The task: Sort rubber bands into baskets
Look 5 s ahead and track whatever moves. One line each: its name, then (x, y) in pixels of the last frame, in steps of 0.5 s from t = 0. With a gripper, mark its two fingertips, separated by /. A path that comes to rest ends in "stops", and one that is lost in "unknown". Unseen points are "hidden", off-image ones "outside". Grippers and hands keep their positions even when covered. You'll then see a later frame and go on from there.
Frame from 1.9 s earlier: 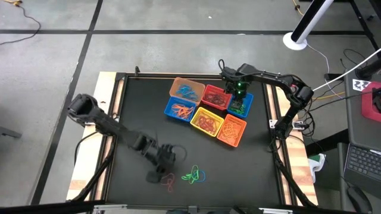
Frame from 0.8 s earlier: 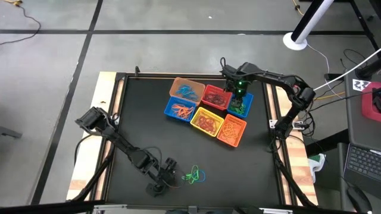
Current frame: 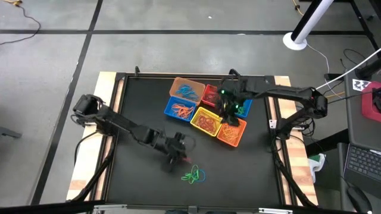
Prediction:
red rubber band: (186, 160) (199, 135) (203, 123) stops
robot's left gripper: (186, 159)/(186, 159) (202, 129)/(202, 129) (204, 113)/(204, 113) (204, 115)/(204, 115) (204, 112)/(205, 118) (192, 125)/(192, 132) (185, 146)/(184, 154) (181, 157)/(179, 164) stops
robot's right gripper: (221, 122)/(220, 117) (216, 137)/(214, 130) (212, 145)/(209, 138) (207, 149)/(205, 142) (206, 152)/(204, 145) (201, 159)/(198, 152) (198, 170)/(193, 165) (197, 160)/(192, 155) (200, 166)/(195, 162) (198, 169)/(192, 166) (197, 169)/(193, 167)

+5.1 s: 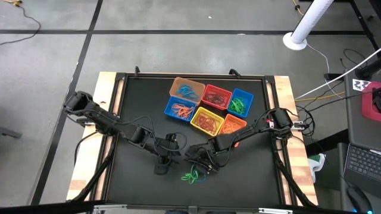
green rubber band: (194, 171) (195, 162) (205, 133) (233, 109) (235, 106) stops
robot's left gripper: (181, 156)/(179, 164) (181, 156)/(179, 164) (181, 156)/(179, 164) (181, 156)/(179, 164) (186, 151)/(185, 158) (192, 141)/(192, 148) (206, 149)/(203, 156) (198, 159)/(198, 165) (203, 164)/(205, 168) (194, 166)/(195, 171) (186, 173)/(184, 179)
robot's right gripper: (196, 169)/(194, 167) (196, 160)/(196, 160) (208, 130)/(207, 130) (230, 103)/(230, 102) (238, 96)/(238, 95) (242, 97)/(242, 95) (239, 95)/(240, 90) (238, 95)/(239, 89) (234, 92)/(236, 87) stops

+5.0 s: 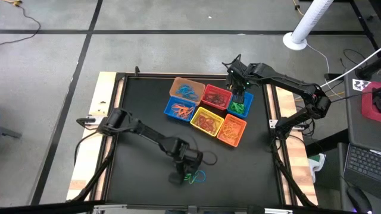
twisted green rubber band: (187, 177) (188, 176) (188, 174) (204, 147) (226, 114) (237, 106) stops
robot's left gripper: (186, 173)/(184, 179) (190, 170)/(188, 175) (188, 173)/(188, 173) (201, 151)/(201, 151) (224, 113)/(224, 113) (235, 104)/(235, 104) (238, 103)/(238, 103) (237, 102)/(239, 108) (219, 106)/(219, 111) (184, 118)/(183, 123) (181, 127)/(179, 133)
robot's right gripper: (234, 92)/(235, 86) (234, 92)/(235, 86) (234, 92)/(235, 86) (234, 92)/(235, 86) (235, 93)/(236, 88) (242, 92)/(243, 86) (240, 88)/(242, 82) (239, 90)/(240, 85) (230, 106)/(230, 101) (219, 136)/(217, 131) (210, 159)/(208, 153)

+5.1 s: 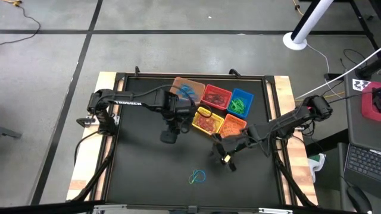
blue rubber band: (199, 176) (199, 176) (199, 176) (199, 174) (193, 153) (187, 131) (186, 117) (187, 103) (188, 93) stops
robot's left gripper: (181, 129)/(179, 134) (181, 133)/(179, 138) (182, 134)/(180, 139) (182, 134)/(180, 140) (180, 136)/(178, 141) (164, 133)/(162, 137) (170, 133)/(168, 137) (180, 134)/(178, 138) (192, 138)/(190, 142) (192, 143)/(190, 150) (199, 157)/(195, 165)
robot's right gripper: (210, 163)/(208, 156) (204, 170)/(202, 164) (200, 174)/(198, 168) (198, 169)/(198, 169) (197, 166)/(197, 166) (188, 136)/(188, 136) (190, 85)/(190, 85) (194, 85)/(194, 83) (203, 91)/(205, 86) (207, 94)/(208, 88) (208, 98)/(209, 92)

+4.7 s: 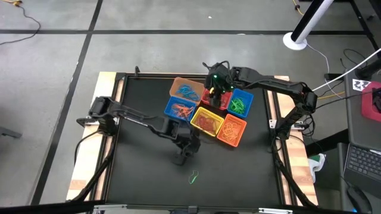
green rubber band: (193, 177) (193, 177) (193, 177) (194, 177) (195, 177) (197, 174) (199, 170) (201, 167) (220, 139) (237, 104) (239, 102)
robot's left gripper: (196, 148)/(192, 156) (197, 163)/(192, 170) (198, 177)/(192, 181) (195, 178)/(194, 178) (199, 172)/(199, 172) (203, 168)/(199, 172) (201, 165)/(199, 169) (204, 163)/(204, 163) (232, 136)/(232, 136) (240, 98)/(240, 98) (243, 98)/(243, 99)
robot's right gripper: (207, 96)/(208, 90) (208, 101)/(209, 95) (208, 103)/(209, 98) (214, 110)/(215, 104) (216, 119)/(216, 113) (217, 120)/(216, 114) (221, 121)/(220, 115) (233, 115)/(232, 108) (245, 107)/(246, 100) (240, 111)/(240, 104) (234, 115)/(234, 108)

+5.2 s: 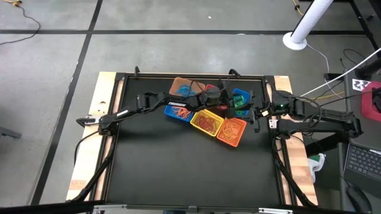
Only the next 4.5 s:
robot's left gripper: (242, 96)/(243, 99) (236, 99)/(239, 104) (232, 95)/(235, 101) (204, 90)/(205, 97) (167, 105)/(167, 112) (154, 115)/(153, 121) (153, 117)/(153, 124) (154, 121)/(154, 127) stops
robot's right gripper: (234, 116)/(233, 110) (237, 115)/(236, 108) (239, 116)/(239, 109) (243, 117)/(243, 111) (244, 120)/(244, 114) (239, 116)/(239, 111) (237, 118)/(238, 112) stops

